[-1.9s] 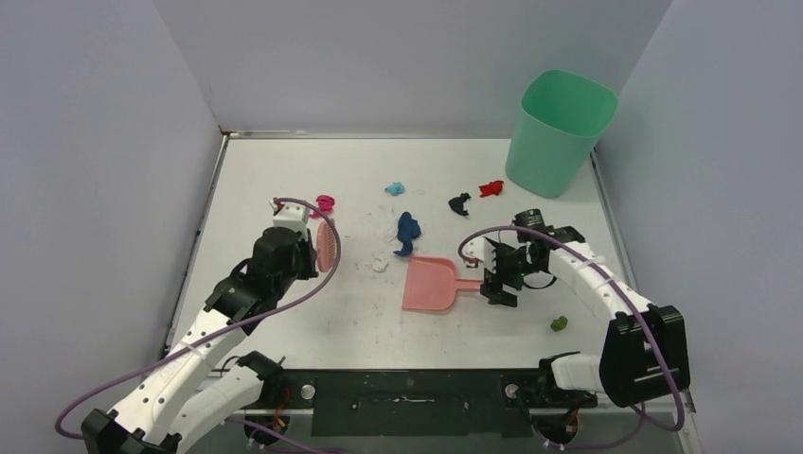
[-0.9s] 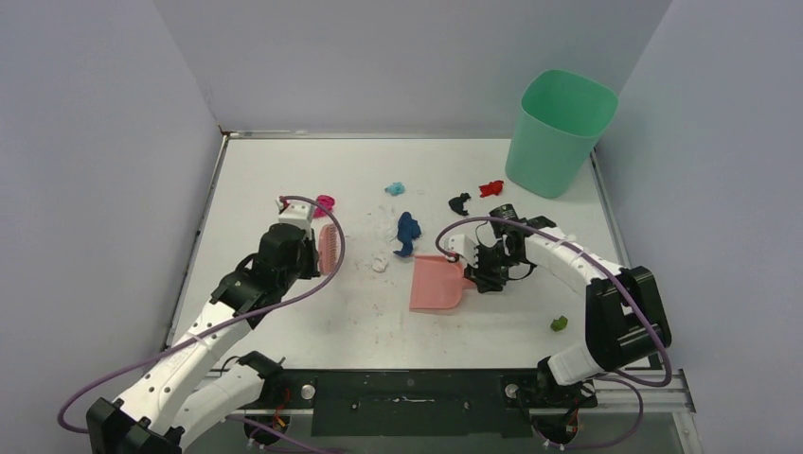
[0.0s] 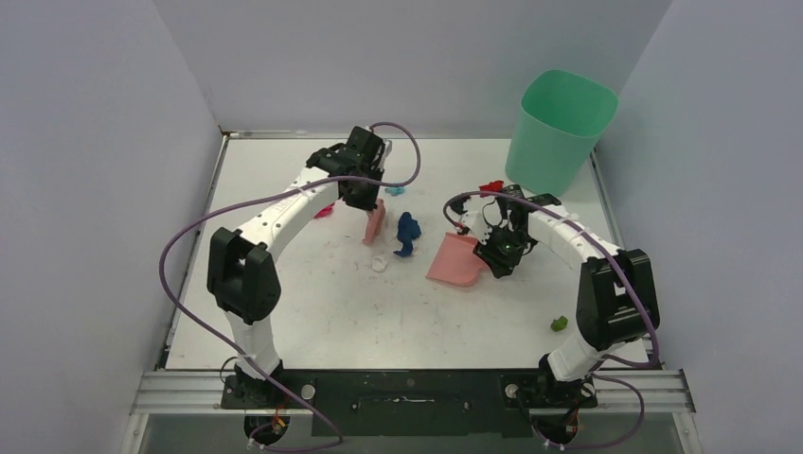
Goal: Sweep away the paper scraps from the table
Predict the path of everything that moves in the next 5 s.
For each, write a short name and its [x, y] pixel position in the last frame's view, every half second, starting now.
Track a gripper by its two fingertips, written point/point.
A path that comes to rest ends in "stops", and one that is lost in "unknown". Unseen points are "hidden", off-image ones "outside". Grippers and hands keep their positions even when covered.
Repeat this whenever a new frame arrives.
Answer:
pink dustpan: [459, 261] [454, 269] [452, 275] [453, 283] [450, 285] [446, 288] [443, 292] [441, 292] [439, 291] [439, 284] [437, 249]
pink hand brush: [373, 218] [416, 239] [392, 230] [364, 246] [381, 254] [410, 247] [380, 272] [417, 272] [416, 251] [361, 245] [348, 273]
dark blue paper scrap: [406, 233] [443, 260] [451, 275] [450, 284] [447, 285] [443, 288] [440, 294] [446, 294] [444, 291] [443, 285] [442, 252]
round white paper scrap: [378, 263] [378, 263] [378, 263] [378, 263] [387, 271] [409, 287] [409, 288] [429, 294] [422, 287] [422, 278] [418, 241]
long white paper scrap: [388, 225] [431, 252] [439, 267] [438, 275] [435, 277] [430, 279] [428, 283] [439, 282] [434, 281] [434, 275] [432, 241]
robot's left gripper: [369, 209]/[373, 210] [422, 230]/[425, 231] [393, 217]/[397, 218] [354, 233]/[357, 235] [390, 248]/[393, 250] [405, 231]/[409, 233] [380, 254]/[383, 256] [410, 260]/[413, 261] [412, 238]/[416, 239] [356, 235]/[359, 236] [334, 278]/[337, 279]
robot's right gripper: [496, 275]/[499, 266] [486, 277]/[489, 269] [491, 291]/[494, 281] [492, 298]/[494, 288] [487, 297]/[489, 287] [483, 303]/[485, 294] [481, 308]/[484, 299] [480, 309]/[482, 299] [479, 307]/[481, 297] [478, 302]/[481, 292] [475, 271]/[479, 261]

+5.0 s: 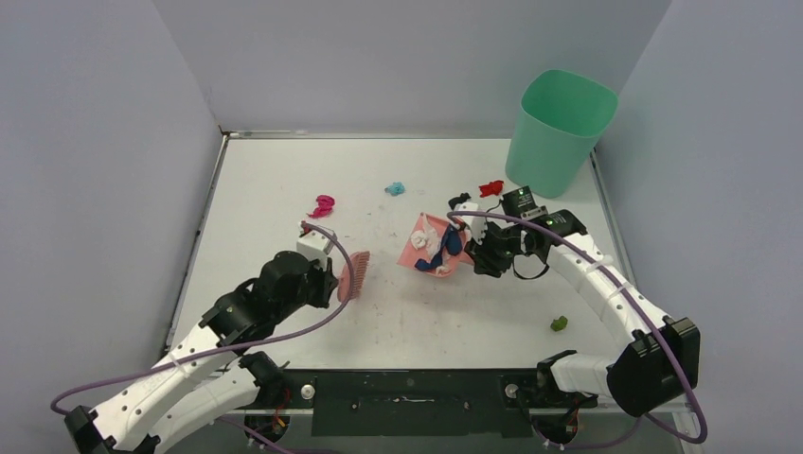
pink dustpan: [437, 246] [450, 187] [499, 122] [556, 90] [575, 85] [593, 80] [593, 88] [557, 124] [508, 187] [502, 197] [498, 208]
pink hand brush: [348, 276] [335, 256] [336, 256] [336, 256] [336, 256] [335, 256] [331, 252] [318, 242] hidden hidden [300, 283]
dark blue paper scrap: [442, 250] [455, 194] [504, 130] [553, 98] hidden hidden hidden hidden hidden hidden hidden
round white paper scrap: [418, 238] [435, 181] [482, 116] [529, 87] hidden hidden hidden hidden hidden hidden hidden
long white paper scrap: [432, 238] [447, 177] [498, 112] [551, 80] hidden hidden hidden hidden hidden hidden hidden
robot's left gripper: [334, 278]/[337, 279] [322, 261]/[326, 262] [323, 262]/[327, 263] [323, 262]/[327, 263] [323, 263]/[327, 263] [321, 262]/[325, 262] [321, 261]/[325, 262] [320, 261]/[323, 261] [293, 220]/[297, 220] [270, 261]/[273, 263] [308, 273]/[311, 274]
robot's right gripper: [476, 270]/[480, 260] [484, 223]/[490, 214] [517, 161]/[527, 154] [581, 129]/[593, 125] [628, 112]/[641, 105] [617, 112]/[622, 100] [631, 103]/[635, 91] [625, 110]/[638, 101] [542, 223]/[552, 215] [530, 238]/[539, 229] [530, 241]/[538, 232]

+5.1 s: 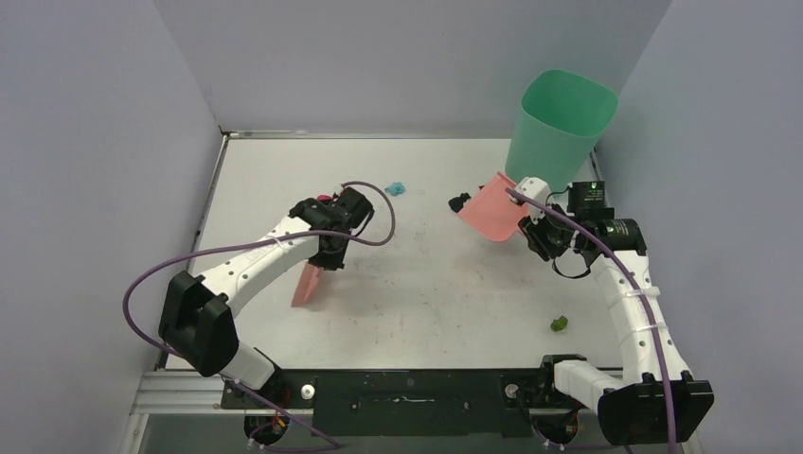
pink dustpan: [498, 209] [501, 236] [506, 260] [515, 271] [524, 282] [526, 280] [526, 283] [513, 289] [491, 299] [474, 296] [456, 289]
pink hand brush: [310, 280] [334, 243] hidden hidden [427, 153] [481, 170] [435, 198] [391, 221] [359, 233] [377, 244] [428, 254]
magenta paper scrap: [322, 206] hidden [340, 213] [378, 231] [417, 248] [418, 248] [418, 248] [416, 257] [414, 269] [419, 276] [463, 299]
black paper scrap: [459, 203] [459, 203] [459, 203] [459, 203] [459, 203] [459, 203] [432, 220] [405, 240] [392, 254] [396, 262] [442, 295]
red paper scrap: [491, 188] [491, 188] [491, 188] [491, 188] [491, 188] [489, 191] [452, 206] [419, 226] [404, 240] [408, 243] [463, 243]
robot's left gripper: [321, 265]/[325, 266] [320, 190]/[324, 191] [332, 187]/[335, 189] [390, 204]/[392, 207] [415, 150]/[419, 150] [466, 163]/[468, 161] [428, 193]/[430, 192] [369, 221]/[372, 220] [348, 203]/[352, 203] [380, 226]/[384, 228] [426, 245]/[429, 246]
robot's right gripper: [530, 245]/[538, 236] [538, 264]/[546, 254] [544, 284]/[551, 274] [556, 292]/[563, 282] [565, 298]/[571, 288] [566, 298]/[573, 288] [567, 301]/[573, 291] [562, 297]/[568, 287] [530, 308]/[533, 297] [514, 310]/[518, 301] [498, 306]/[501, 297]

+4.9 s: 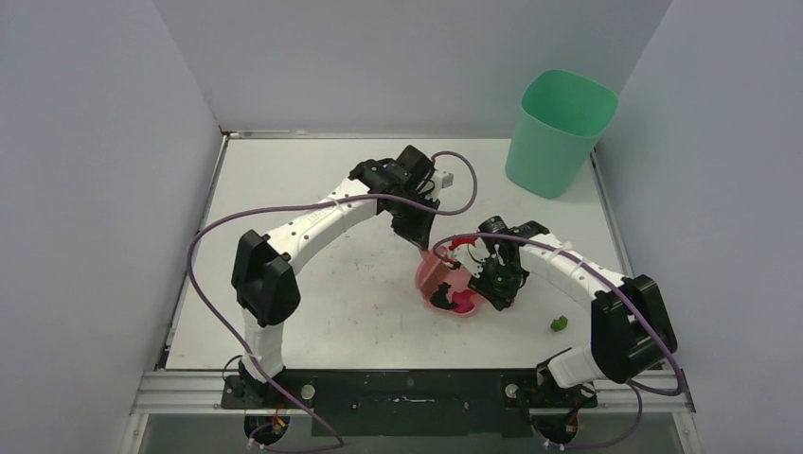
pink dustpan: [455, 290] [460, 284] [494, 281] [506, 282] [492, 274] [489, 265] [490, 263] [498, 277] stops
pink hand brush: [429, 263] [418, 189] [378, 183] [404, 187] [463, 249] [461, 204] [409, 203] [386, 222] [417, 222] [422, 223] [426, 224]
magenta paper scrap: [463, 301] [466, 284] [499, 281] [509, 282] hidden [502, 253] [503, 253] [507, 263] stops
light blue paper scrap: hidden [394, 188] [395, 188] [412, 194] [474, 272] [468, 257] [452, 248] stops
black paper scrap: [442, 296] [447, 291] [480, 286] [491, 284] [502, 274] [501, 268] [501, 268] [509, 281] stops
red paper scrap: [463, 243] [464, 243] [465, 243] [467, 244] [490, 271] [491, 260] [491, 257] [497, 270] stops
robot's left gripper: [423, 245]/[426, 247] [406, 174]/[410, 176] [382, 164]/[385, 166] [407, 175]/[410, 178] [456, 228]/[458, 230] [452, 197]/[455, 199] [399, 187]/[402, 189] [382, 207]/[386, 209] [414, 210]/[417, 211] [419, 210]/[423, 211] [423, 207]/[426, 209]
robot's right gripper: [498, 307]/[502, 298] [500, 302]/[504, 293] [533, 303]/[539, 294] [545, 307]/[551, 299] [526, 297]/[532, 289] [525, 292]/[531, 284] [526, 293]/[532, 285] [536, 300]/[542, 291] [532, 305]/[537, 297] [534, 310]/[542, 298] [540, 303]/[545, 295]

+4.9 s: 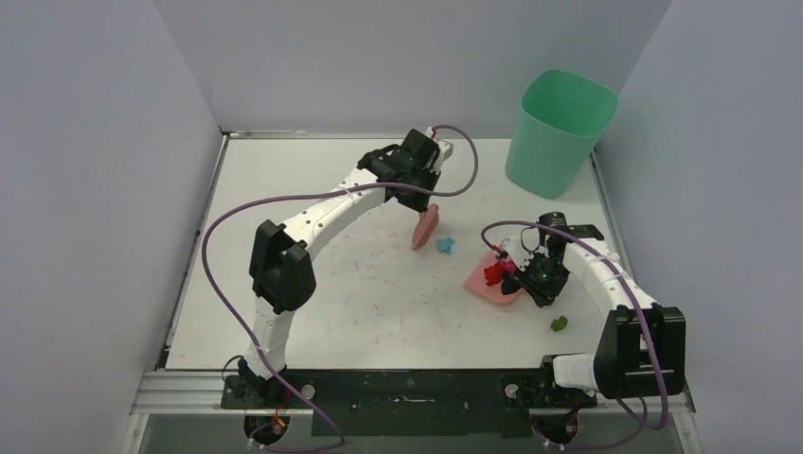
pink dustpan: [498, 278] [503, 285] [494, 283] [492, 285] [487, 283] [486, 276] [500, 289] [491, 289] [491, 279] [491, 251] [498, 193]
pink hand brush: [424, 223] [439, 233] [465, 257] [464, 253] [452, 240] [383, 224] [409, 239] [456, 254] [463, 239] [392, 242] [350, 271]
magenta paper scrap: [508, 267] [509, 271] [502, 272] [501, 276] [498, 276] [498, 269] [506, 279] [495, 280] [501, 275] [504, 249] [512, 195]
light blue paper scrap: [445, 246] [454, 254] [478, 279] [477, 281] [461, 270] [445, 266] [444, 266] [475, 275] [484, 269] [484, 242] [490, 191]
black paper scrap: [509, 283] [514, 290] [507, 290] [506, 293] [498, 291] [499, 285] [513, 294] [503, 295] [504, 289] [504, 263] [512, 211]
red paper scrap: [494, 273] [497, 280] [493, 283] [492, 287] [485, 284] [484, 277] [497, 289] [487, 290] [492, 284] [493, 258] [500, 206]
robot's left gripper: [423, 208]/[426, 209] [437, 216]/[440, 218] [461, 237]/[464, 239] [460, 234]/[463, 235] [444, 221]/[448, 223] [374, 211]/[378, 213] [408, 219]/[412, 221] [453, 233]/[456, 234] [455, 220]/[458, 221] [384, 224]/[388, 226] [343, 260]/[347, 261]
robot's right gripper: [540, 304]/[545, 296] [544, 308]/[549, 299] [537, 308]/[542, 299] [535, 312]/[540, 304] [525, 311]/[530, 303] [527, 305]/[531, 297] [544, 312]/[549, 303] [534, 314]/[538, 305] [531, 311]/[536, 302] [531, 287]/[537, 278] [529, 238]/[536, 229]

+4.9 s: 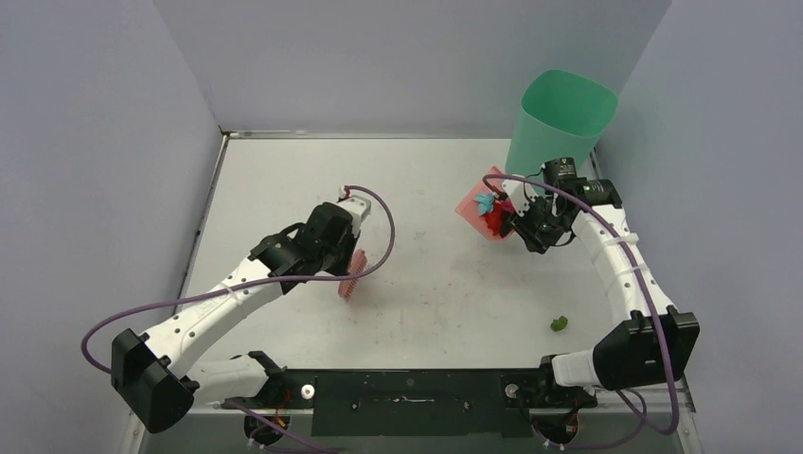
pink dustpan: [491, 206] [530, 136] [595, 93] [623, 74] [623, 71] [634, 70] [594, 87] [545, 136] [510, 198] [474, 260] [470, 270]
magenta paper scrap: [506, 207] [542, 142] hidden [635, 82] hidden hidden hidden hidden hidden hidden hidden
light blue paper scrap: [484, 203] [516, 137] [575, 96] hidden hidden hidden hidden hidden hidden hidden hidden
black paper scrap: [506, 223] [542, 157] hidden hidden hidden hidden hidden hidden hidden hidden hidden
red paper scrap: [494, 218] [527, 151] [584, 110] hidden hidden hidden hidden hidden hidden hidden hidden
robot's right gripper: [530, 248]/[537, 239] [547, 187]/[557, 180] [610, 153]/[623, 150] [640, 136]/[653, 130] [642, 124]/[649, 113] [667, 112]/[673, 99] [638, 125]/[648, 114] [563, 187]/[570, 176] [524, 283]/[527, 272] [511, 294]/[516, 285] [506, 295]/[516, 278]

